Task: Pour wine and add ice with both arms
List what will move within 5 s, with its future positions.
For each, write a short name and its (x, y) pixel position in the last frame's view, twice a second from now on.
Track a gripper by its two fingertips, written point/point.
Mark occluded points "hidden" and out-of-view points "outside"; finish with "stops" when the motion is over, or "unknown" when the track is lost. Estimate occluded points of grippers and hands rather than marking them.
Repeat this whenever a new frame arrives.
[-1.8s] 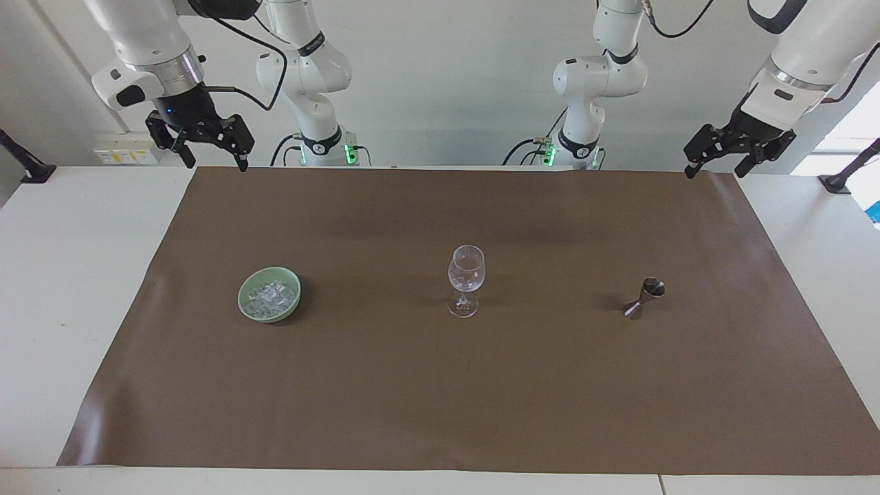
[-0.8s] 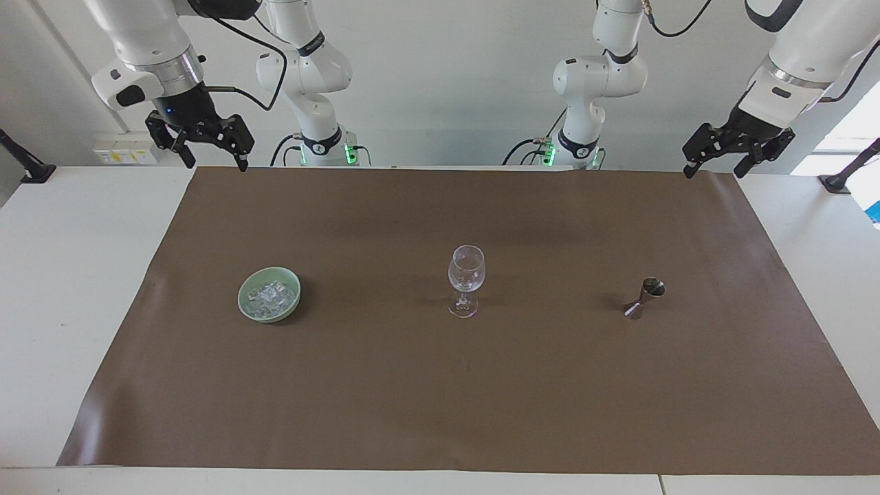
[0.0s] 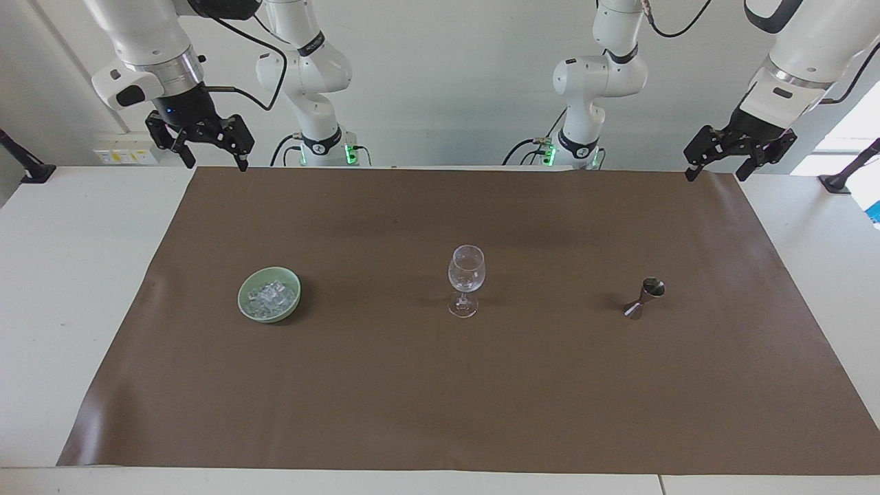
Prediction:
robot's left gripper: (692, 178)/(739, 177) (693, 180)/(741, 179) (698, 180)/(743, 178) (727, 192)/(758, 183) (740, 233)/(747, 212) (749, 270)/(730, 237) (750, 293)/(723, 255) (728, 310)/(700, 273) (707, 312)/(682, 276) (676, 311)/(654, 277) (668, 314)/(644, 281)

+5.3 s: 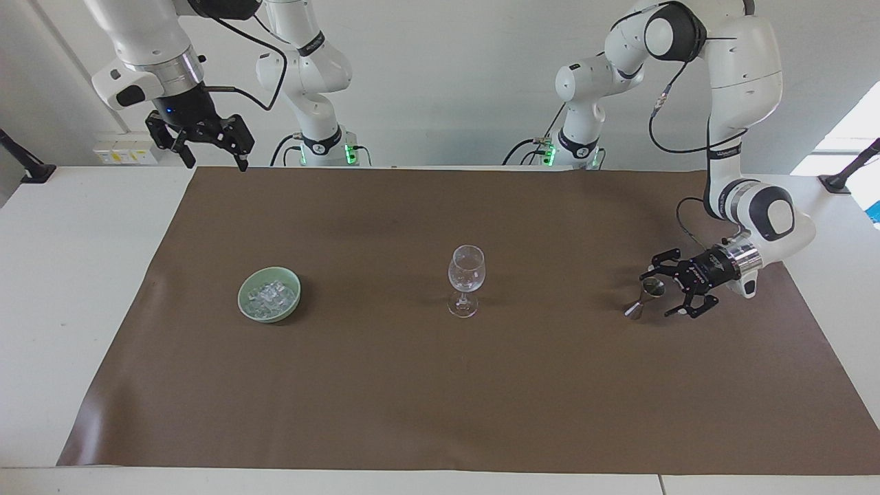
robot's left gripper: (670, 317)/(645, 284) (662, 318)/(636, 288) (658, 318)/(636, 291) (649, 317)/(629, 292) (645, 314)/(631, 297) (644, 312)/(634, 300) (644, 310)/(638, 303) (653, 313)/(646, 305) (656, 308)/(650, 301) (647, 303)/(640, 295) (608, 295)/(602, 287)

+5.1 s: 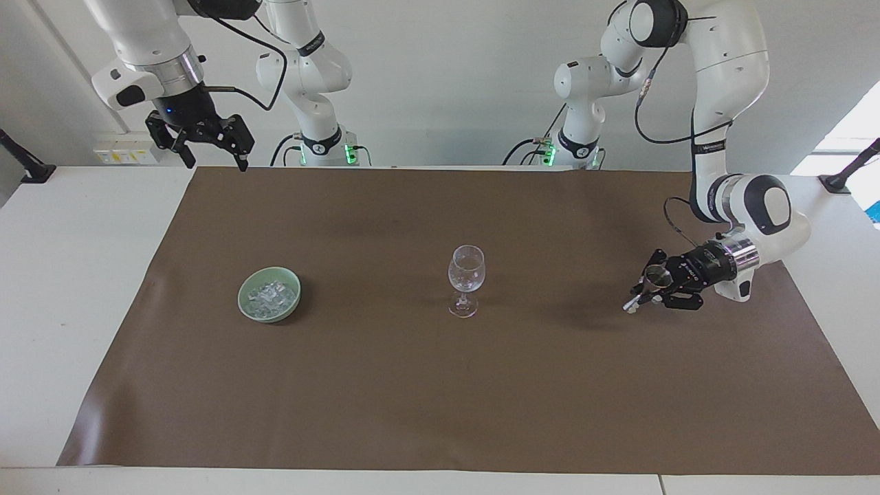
metal jigger: (646, 289) (580, 277) (557, 274) (534, 271) (506, 267) (503, 266) (498, 266) (504, 268) (501, 267) (505, 269) (509, 272)
robot's left gripper: (603, 295)/(597, 286) (566, 291)/(561, 282) (540, 288)/(535, 280) (513, 282)/(509, 274) (501, 280)/(498, 273) (497, 281)/(495, 275) (494, 279)/(493, 273) (500, 280)/(499, 275) (499, 279)/(499, 275) (506, 283)/(506, 280) (504, 283)/(505, 280)
robot's right gripper: (193, 165)/(242, 168) (193, 165)/(242, 168) (193, 165)/(242, 168) (193, 165)/(242, 168) (193, 165)/(242, 168) (193, 165)/(242, 168) (190, 165)/(239, 168) (187, 178)/(236, 182) stops

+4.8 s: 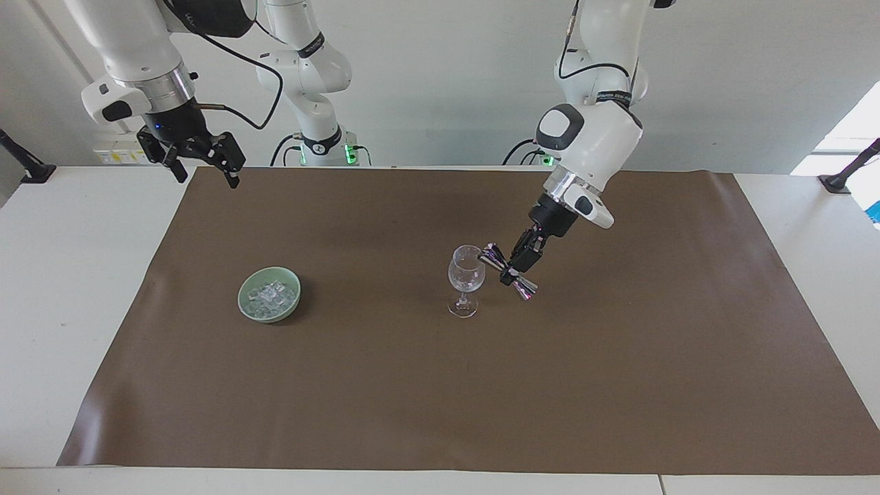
metal jigger: (509, 272) (509, 272) (507, 272) (499, 269) (499, 269) (499, 269) (498, 269) (496, 269) stops
robot's left gripper: (504, 283)/(504, 280) (504, 283)/(506, 280) (503, 283)/(505, 281) (496, 281)/(499, 279) stops

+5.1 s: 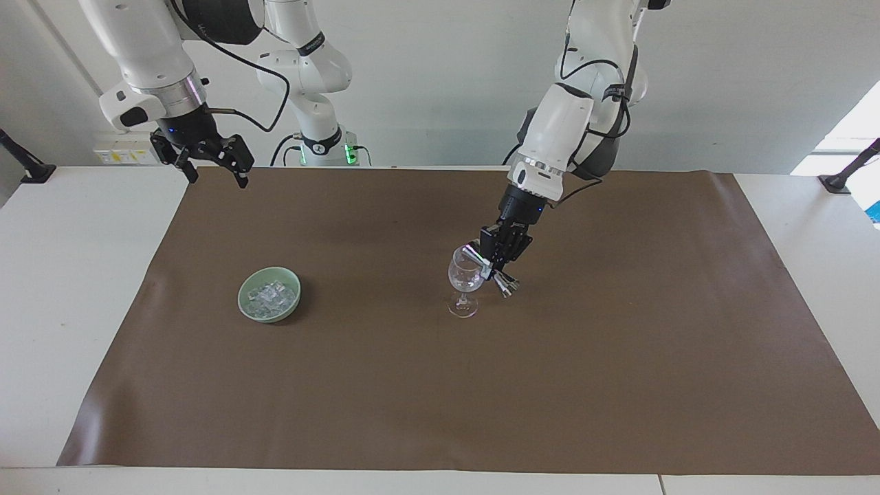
metal jigger: (491, 269) (520, 279) (528, 281) (556, 282) (608, 267) (638, 263) (661, 273) (675, 283) (673, 290) (666, 293) (664, 295)
robot's left gripper: (495, 281)/(500, 281) (517, 290)/(520, 289) (526, 294)/(525, 291) (571, 294)/(568, 288) (607, 282)/(603, 275) (630, 274)/(625, 267) (655, 284)/(650, 277) (669, 298)/(662, 290) (672, 304)/(665, 297) (664, 306)/(657, 299) (660, 307)/(653, 300)
robot's right gripper: (196, 180)/(242, 185) (196, 180)/(242, 185) (196, 180)/(242, 185) (196, 180)/(243, 185) (196, 180)/(243, 185) (204, 182)/(250, 186) (211, 183)/(256, 187) (212, 189)/(258, 192) (224, 213)/(270, 215) (230, 233)/(275, 235) (239, 262)/(283, 263)

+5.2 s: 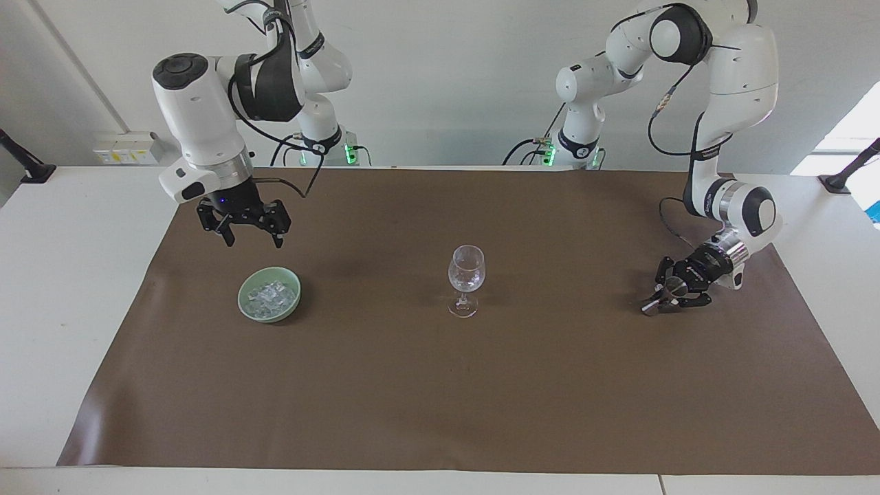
clear ice cube: (270, 292) (270, 292) (270, 292) (270, 292) (270, 292) (269, 292) (267, 289) (269, 277) (285, 262) (329, 250) (360, 246)
robot's left gripper: (660, 307)/(653, 300) (670, 313)/(648, 290) (680, 312)/(650, 282) (682, 297)/(655, 267) (691, 284)/(669, 255) (702, 274)/(686, 246) (701, 250)/(696, 226) (690, 237)/(699, 217) (689, 219)/(716, 210) (715, 184)/(754, 180) (721, 169)/(766, 166)
robot's right gripper: (241, 269)/(284, 270) (247, 287)/(289, 288) (250, 293)/(291, 293) (253, 292)/(287, 291) (254, 292)/(280, 292) (261, 293)/(275, 293) (263, 292)/(274, 291) (256, 281)/(267, 281) (280, 262)/(291, 262) (327, 247)/(338, 248) (382, 244)/(393, 244)

